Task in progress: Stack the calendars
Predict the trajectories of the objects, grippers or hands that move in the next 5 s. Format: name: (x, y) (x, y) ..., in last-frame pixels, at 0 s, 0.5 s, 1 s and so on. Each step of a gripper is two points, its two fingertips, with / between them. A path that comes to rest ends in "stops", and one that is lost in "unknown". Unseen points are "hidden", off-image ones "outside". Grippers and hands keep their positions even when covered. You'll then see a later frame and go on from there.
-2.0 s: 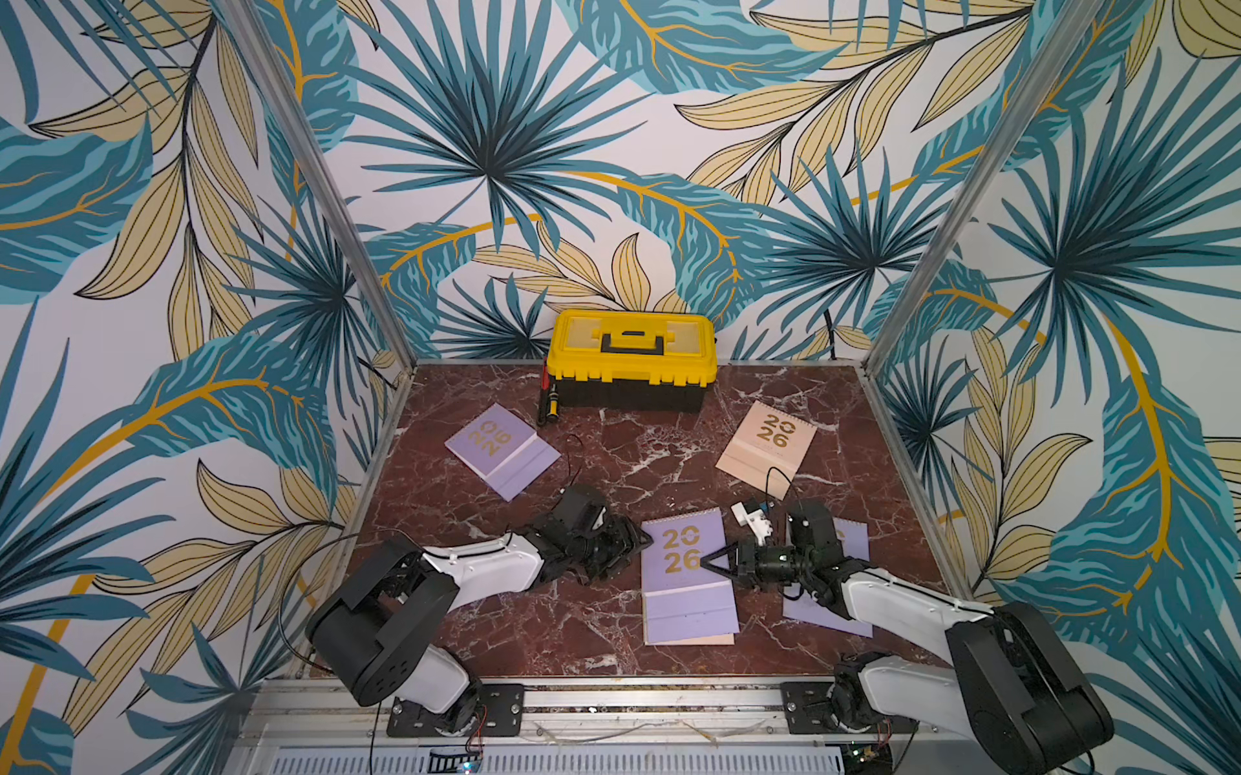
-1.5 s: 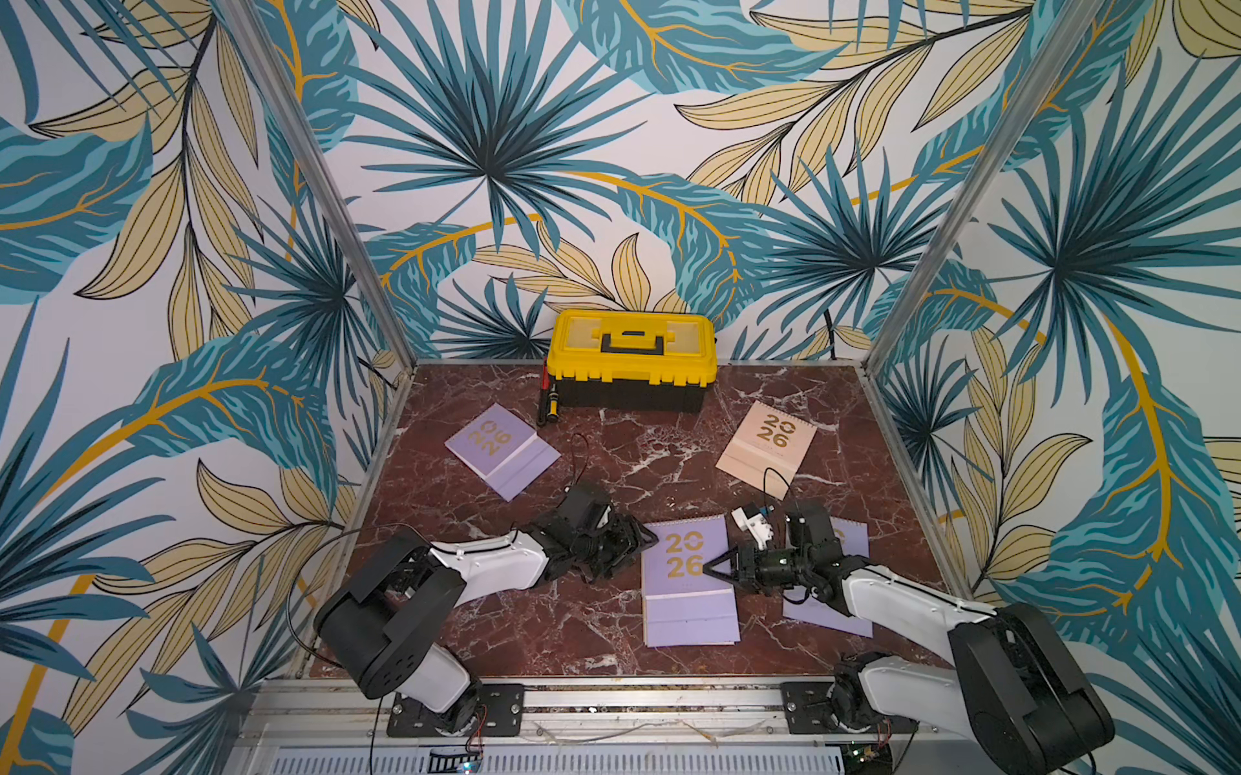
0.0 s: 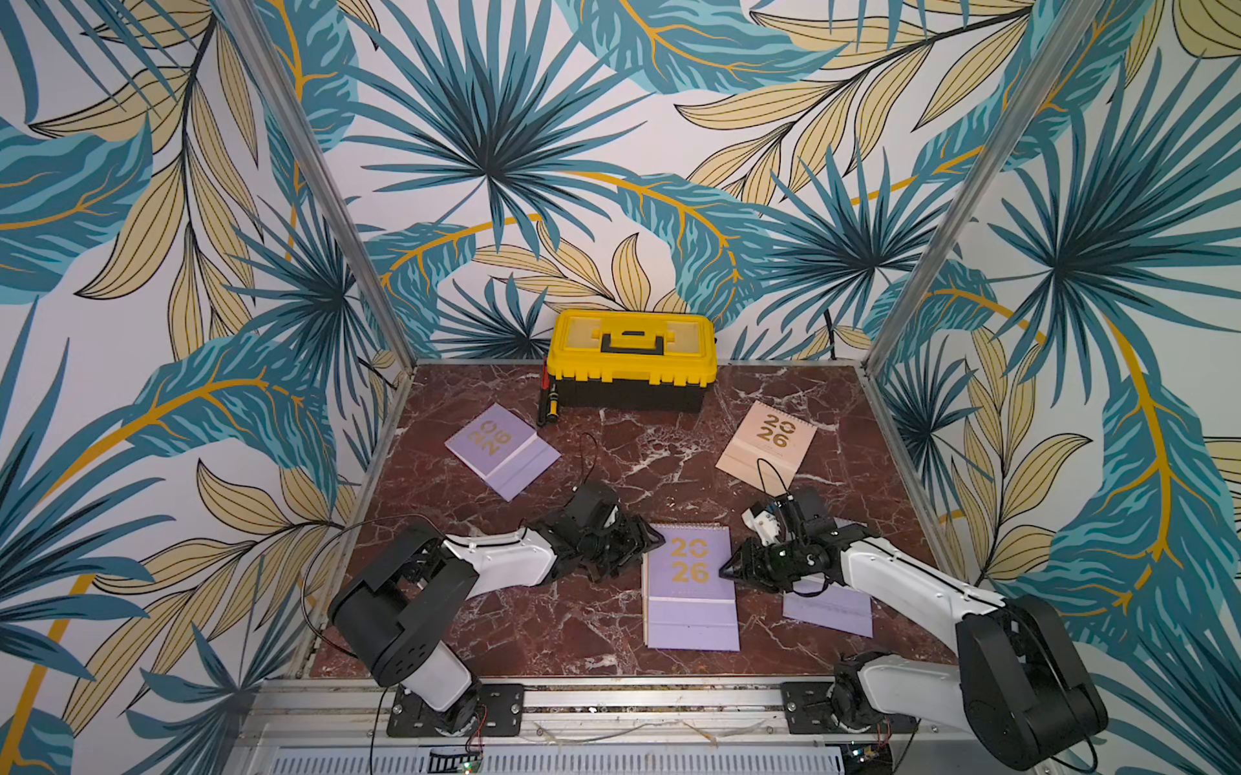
lavender 2026 calendar: (828, 572) (828, 572) (828, 572) (828, 572) (828, 572) (828, 572) (828, 572) (828, 572) (828, 572) (828, 572) (805, 558)
robot's left gripper: (644, 559)/(663, 541) (645, 558)/(665, 540) (645, 558)/(665, 540) (644, 555)/(664, 537) (644, 555)/(664, 536) (644, 555)/(664, 536) (642, 551)/(661, 532) (641, 546)/(661, 528) (640, 544)/(659, 526) (646, 509)/(667, 493) (675, 497)/(698, 483)
robot's right gripper: (720, 573)/(731, 578) (719, 569)/(728, 573) (722, 567)/(738, 574) (727, 585)/(743, 593) (716, 589)/(731, 598) (714, 589)/(729, 598) (730, 581)/(748, 588) (788, 542)/(828, 564) (849, 538)/(887, 578) (840, 546)/(873, 587) (822, 523)/(846, 564)

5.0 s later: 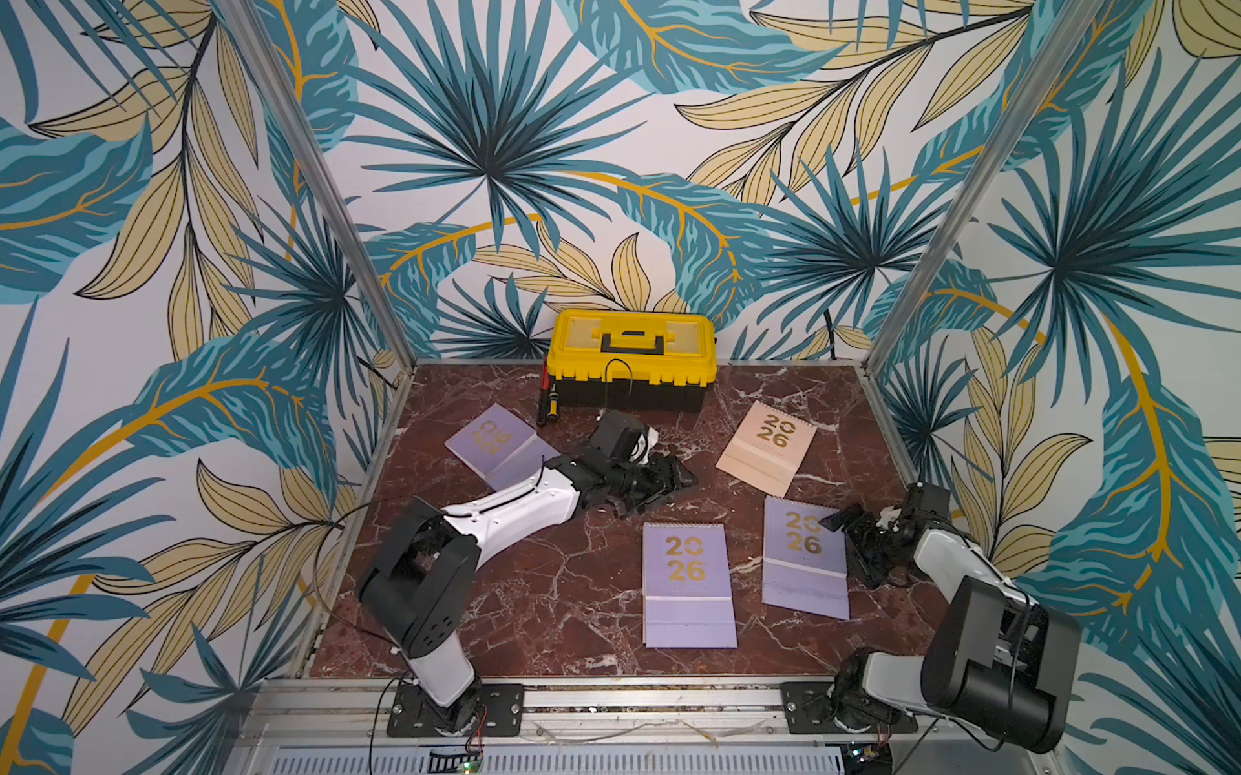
lavender 2026 calendar: (805, 558) (803, 558) (802, 558) (801, 558) (801, 556) (793, 552) (791, 544) (795, 546) (800, 542) (805, 539) (768, 529)
robot's left gripper: (675, 497)/(698, 483) (737, 493)/(760, 482) (763, 514)/(765, 513) (765, 518)/(765, 518) (767, 516)/(768, 516) (764, 511)/(765, 511) (762, 509)/(762, 509) (765, 512)/(765, 512) (773, 502)/(776, 500) (776, 475)/(787, 470) (733, 459)/(749, 452)
robot's right gripper: (822, 523)/(846, 564) (821, 528)/(844, 569) (823, 527)/(844, 569) (825, 523)/(842, 565) (824, 522)/(841, 563) (820, 517)/(831, 555) (820, 505)/(825, 539) (816, 515)/(818, 534) (820, 528)/(821, 532) (828, 521)/(830, 526) (791, 505)/(792, 508)

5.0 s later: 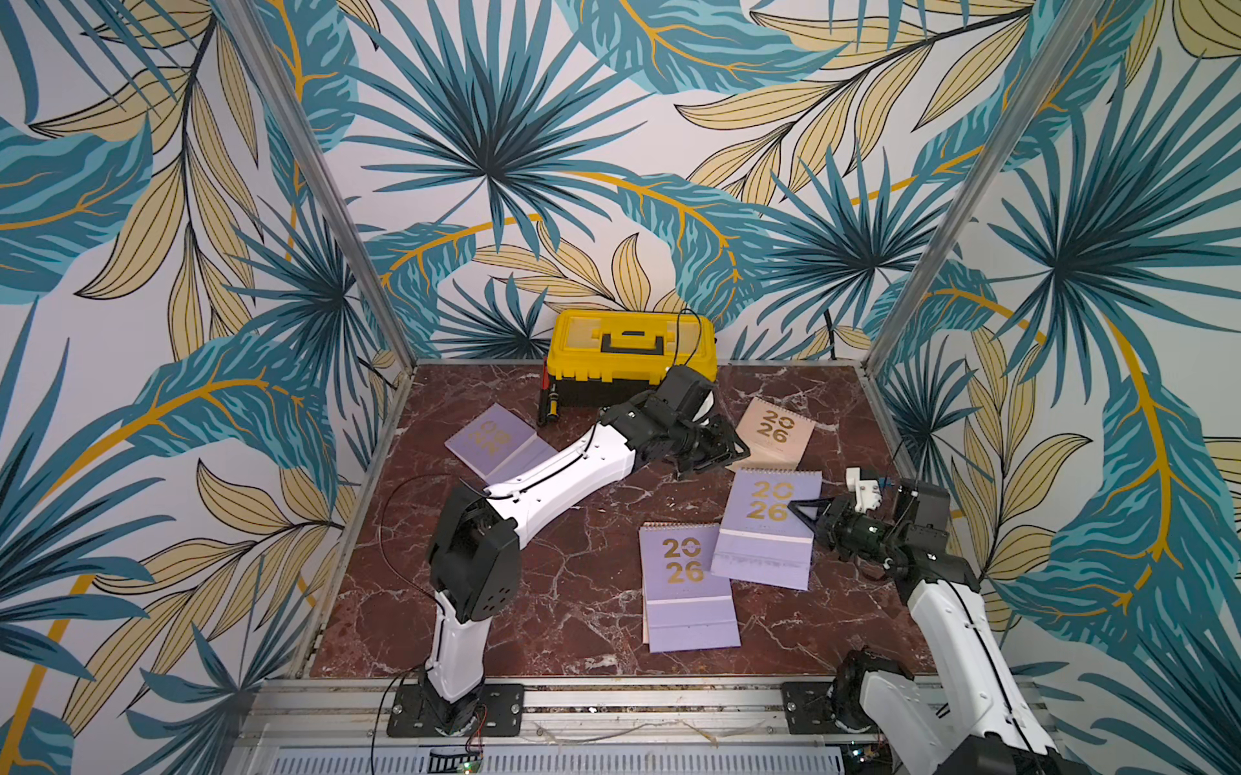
lavender 2026 calendar: (768, 529) (731, 544) (718, 554) (705, 564) (692, 573) (690, 575) (690, 579) stops
robot's left gripper: (733, 459)/(749, 452) (682, 489)/(699, 481) (645, 525)/(663, 515) (639, 528)/(657, 517) (640, 528)/(657, 516) (640, 531)/(657, 520) (641, 532)/(658, 521) (642, 532)/(659, 521) (640, 538)/(658, 526) (640, 550)/(662, 536) (645, 549)/(666, 533)
robot's right gripper: (791, 505)/(792, 508) (747, 519)/(748, 521) (715, 540)/(717, 542) (709, 539)/(710, 541) (706, 547)/(707, 549) (702, 548)/(704, 550) (705, 552)/(707, 555) (707, 555)/(714, 562) (717, 558)/(736, 568) (726, 563)/(756, 578) (711, 568)/(742, 581)

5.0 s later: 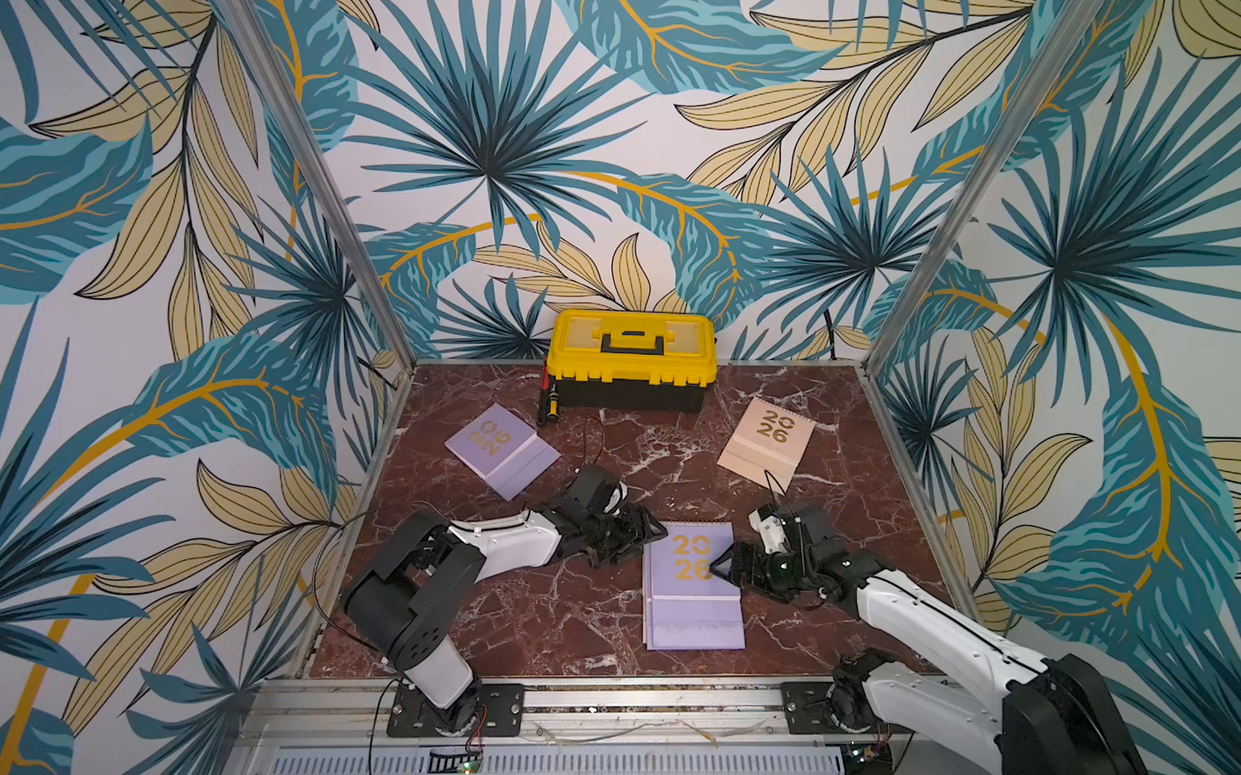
robot's left gripper: (645, 549)/(666, 533) (629, 540)/(650, 524) (628, 549)/(629, 549) (635, 558)/(635, 558) (641, 561)/(642, 561) (642, 563)/(642, 563) (639, 553)/(639, 553) (642, 547)/(642, 546) (641, 547)/(642, 547) (637, 552)/(637, 552) (634, 593)/(634, 593)
robot's right gripper: (711, 568)/(742, 581) (730, 548)/(762, 556) (760, 564)/(766, 565) (745, 564)/(746, 564) (737, 564)/(737, 564) (729, 566)/(729, 566) (738, 564)/(739, 564) (733, 546)/(733, 546) (732, 539)/(733, 539) (761, 573)/(761, 573) (750, 602)/(751, 602)

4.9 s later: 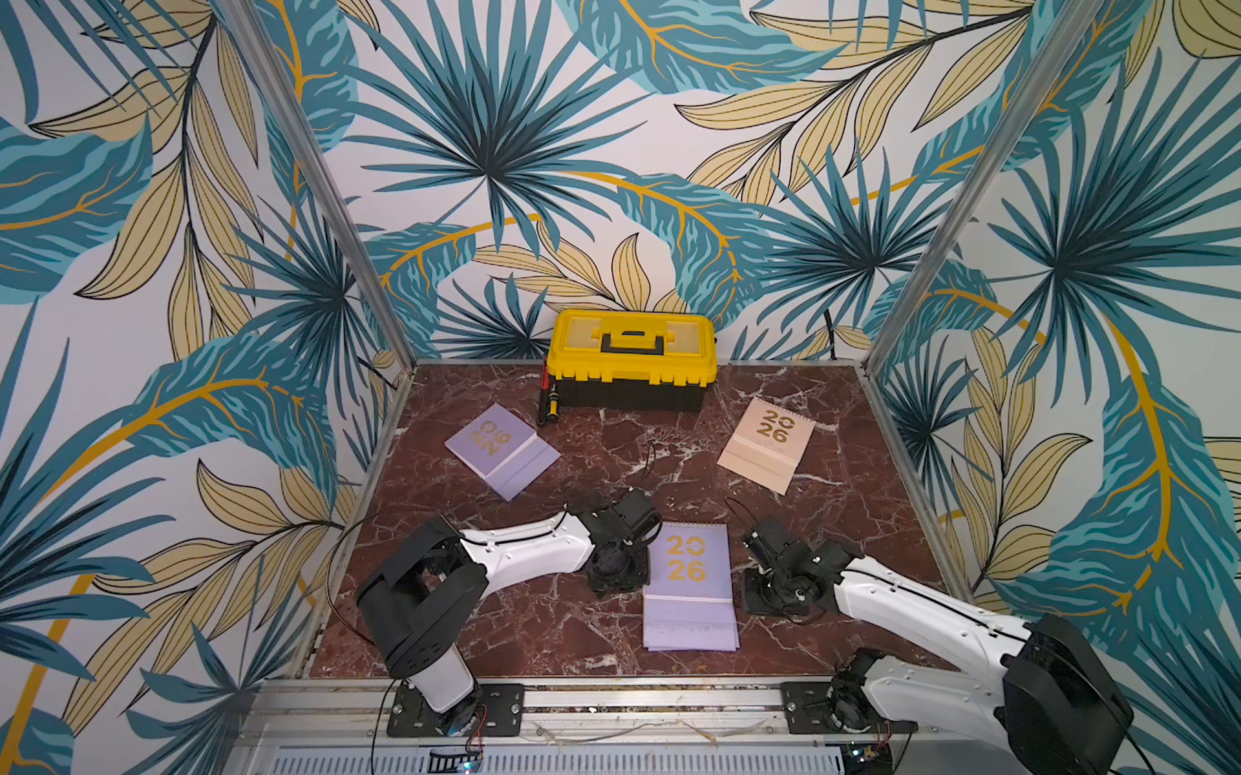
robot's left gripper: (634, 586)/(634, 586) (637, 614)/(637, 614) (643, 618)/(643, 618) (643, 618)/(643, 618) (645, 619)/(645, 619) (646, 620)/(647, 620) (636, 604)/(637, 604) (626, 555)/(626, 555) (653, 492)/(661, 491) stops
robot's right gripper: (753, 601)/(754, 601) (743, 612)/(744, 612) (735, 609)/(736, 609) (733, 611)/(733, 611) (733, 612)/(733, 612) (733, 612)/(734, 612) (742, 604)/(743, 604) (776, 555)/(779, 556) (795, 449)/(809, 457) (771, 383)/(796, 394) (764, 397)/(791, 409)

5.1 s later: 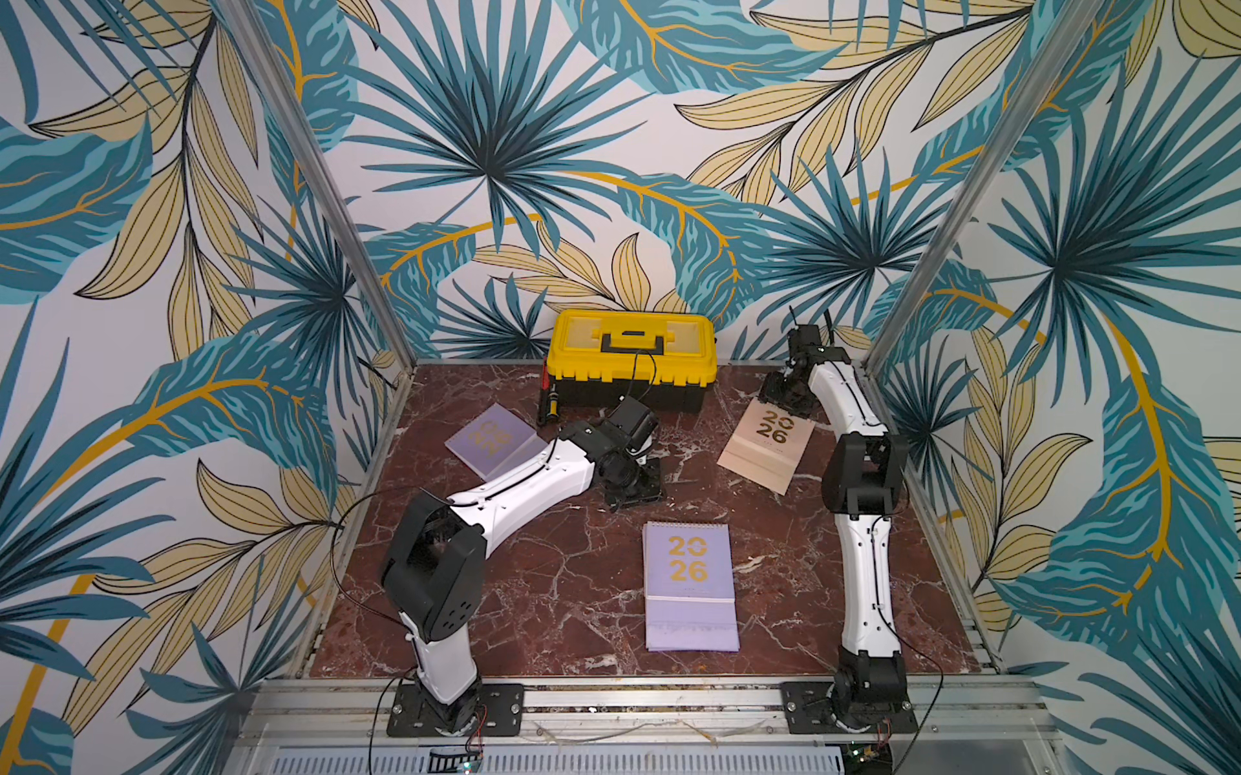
peach 2026 calendar: (768, 444) (768, 444) (768, 444) (768, 446) (778, 466) (789, 486) (795, 498) (796, 499) (797, 500) (794, 523) (793, 529)
robot's left gripper: (651, 502)/(666, 499) (648, 505)/(664, 503) (647, 505)/(663, 502) (647, 506)/(662, 503) (647, 506)/(662, 503) (643, 507)/(659, 504) (648, 508)/(664, 505) (652, 505)/(668, 503) (652, 507)/(668, 504) (665, 496)/(681, 493) (721, 484)/(731, 482)
robot's right gripper: (763, 400)/(791, 411) (765, 422)/(795, 431) (760, 370)/(798, 382) (751, 392)/(787, 405) (750, 412)/(790, 418) (759, 448)/(801, 442) (765, 469)/(809, 465) (778, 414)/(821, 423) (765, 431)/(803, 445) (761, 454)/(799, 472) (800, 438)/(838, 465)

